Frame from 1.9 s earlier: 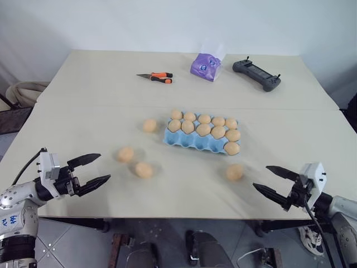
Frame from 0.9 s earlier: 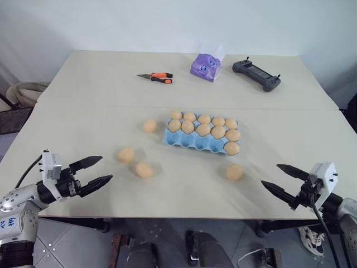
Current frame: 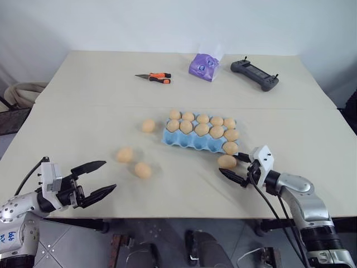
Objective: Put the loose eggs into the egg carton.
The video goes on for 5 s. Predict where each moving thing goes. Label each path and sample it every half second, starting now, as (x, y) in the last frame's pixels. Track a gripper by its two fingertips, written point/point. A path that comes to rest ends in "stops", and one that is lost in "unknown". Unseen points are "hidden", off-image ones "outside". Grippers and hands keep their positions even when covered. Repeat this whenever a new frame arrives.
brown egg: (227, 162) (231, 164) (241, 159) (237, 146) (223, 145) (209, 143) (210, 143) (210, 143) (211, 143) (212, 143) (214, 143)
left gripper: (107, 162)/(117, 185) (105, 163)/(116, 186) (106, 160)/(116, 183) (106, 158)/(116, 181) (104, 157)/(116, 179) (103, 156)/(115, 178) (102, 158)/(120, 175) (102, 163)/(125, 174) (110, 170)/(136, 178) (124, 164)/(148, 172) (137, 158)/(158, 165)
right gripper: (232, 155)/(219, 169) (231, 154)/(217, 165) (234, 151)/(225, 161) (229, 137)/(221, 148) (218, 133)/(207, 147) (207, 128)/(194, 146) (221, 136)/(212, 157) (240, 146)/(234, 169) (251, 153)/(247, 177) stops

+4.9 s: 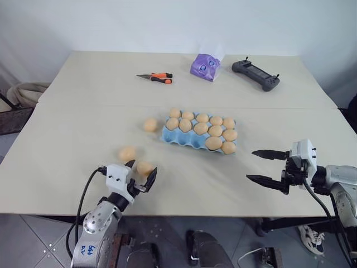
brown egg: (144, 169) (153, 159) (176, 142) (198, 131) (204, 134) (202, 141) stops
brown egg: (127, 154) (130, 153) (133, 152) (133, 152) (131, 152) (131, 153) (133, 152) (131, 152) (131, 152) (131, 152) (158, 136)
left gripper: (135, 160)/(157, 167) (146, 153)/(164, 159) (170, 136)/(186, 144) (192, 125)/(207, 134) (196, 120)/(212, 133) (179, 123)/(198, 140) (109, 154)/(132, 166) (93, 151)/(116, 161) (113, 146)/(132, 155) (124, 149)/(138, 155) (152, 134)/(164, 140)
right gripper: (252, 152)/(246, 175) (252, 152)/(246, 175) (251, 151)/(243, 174) (249, 152)/(241, 174) (249, 153)/(240, 174) (249, 152)/(240, 174) (249, 151)/(241, 174) (249, 149)/(241, 171) (249, 148)/(241, 170) (248, 149)/(241, 171) (248, 151)/(240, 173)

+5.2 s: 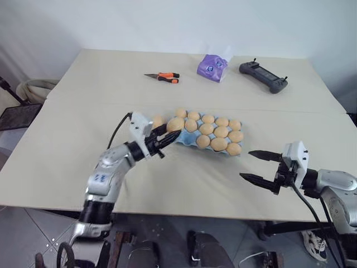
brown egg: (175, 126) (184, 129) (188, 137) (189, 137) (190, 137) (188, 137) stops
brown egg: (156, 123) hidden (155, 124) (156, 124) (158, 124) (154, 124) (154, 124) (152, 123) (165, 126) (171, 132) (171, 134)
left gripper: (170, 124)/(181, 131) (180, 126)/(191, 133) (178, 129)/(191, 143) (142, 125)/(158, 138) (106, 121)/(125, 134) (129, 108)/(145, 119) (146, 115)/(159, 125) (149, 119)/(158, 125) (161, 122)/(169, 132) (168, 124)/(176, 137) (162, 113)/(170, 131)

